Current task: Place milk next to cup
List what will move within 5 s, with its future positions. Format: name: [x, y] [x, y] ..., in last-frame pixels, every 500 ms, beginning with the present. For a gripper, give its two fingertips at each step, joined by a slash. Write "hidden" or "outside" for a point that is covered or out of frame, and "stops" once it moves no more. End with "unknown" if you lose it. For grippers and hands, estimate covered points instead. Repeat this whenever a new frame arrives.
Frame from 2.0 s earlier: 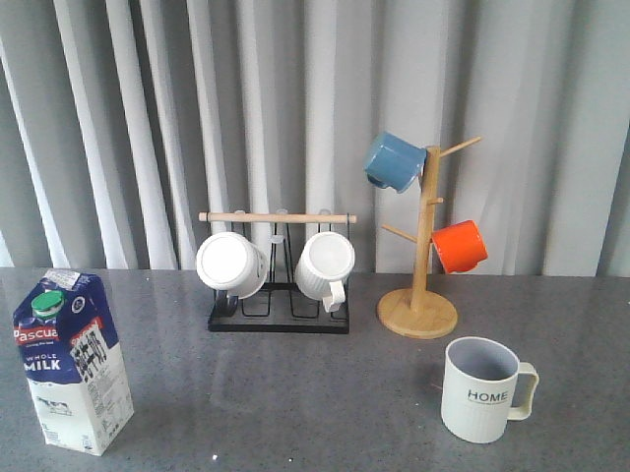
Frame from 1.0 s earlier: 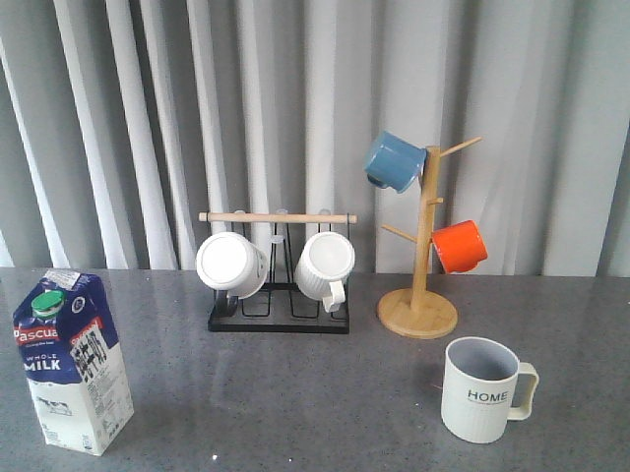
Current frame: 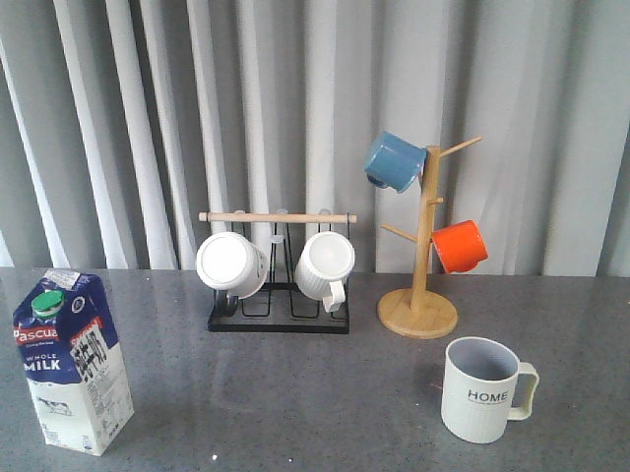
white HOME mug: [484, 389] [484, 389] [484, 389] [484, 389] [484, 389] [484, 389] [484, 389] [484, 389] [430, 381] [350, 378] [350, 430]
robot's right gripper: outside outside outside outside [594, 352]/outside [553, 423]/[604, 422] [536, 414]/[582, 411] [526, 400]/[568, 399] [516, 358]/[519, 357] [393, 353]/[395, 352] [383, 421]/[394, 417]

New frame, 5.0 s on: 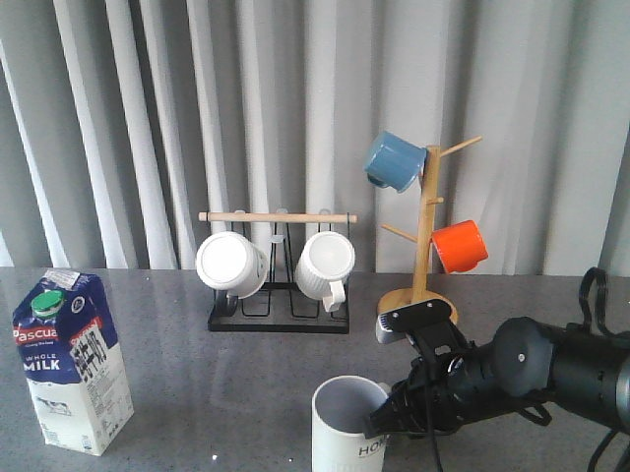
white HOME mug: [350, 430] [337, 431] stops
blue and white milk carton: [74, 362] [74, 362] [74, 362] [74, 362] [74, 362] [74, 362] [74, 362] [74, 362] [73, 361] [70, 360] [149, 317]
robot's left gripper: outside outside outside outside outside outside/[12, 240] outside/[36, 271] [5, 298]/[54, 299] [25, 328]/[71, 330] [37, 333]/[67, 334] [106, 293]/[130, 289]
robot's right gripper: [384, 419]/[392, 416] [389, 410]/[423, 396] [542, 426]/[544, 424] outside outside stops

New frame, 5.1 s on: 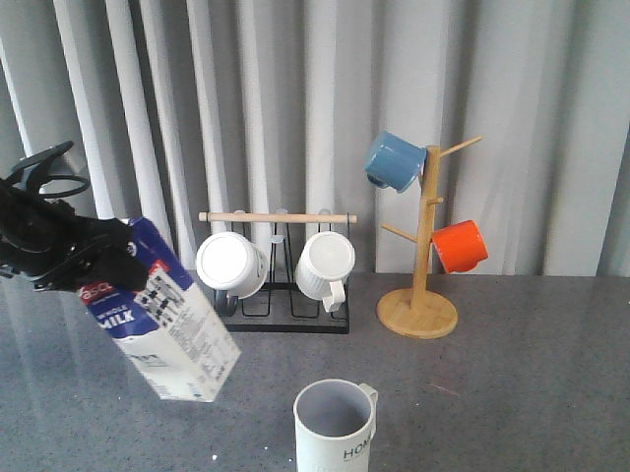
blue and white milk carton: [159, 312] [233, 369] [244, 387] stops
robot's left gripper: [119, 288]/[143, 283] [207, 337]/[232, 339] [223, 360]/[249, 363] [220, 360]/[254, 365] [203, 331]/[251, 338] [129, 210]/[157, 214] outside outside outside outside outside

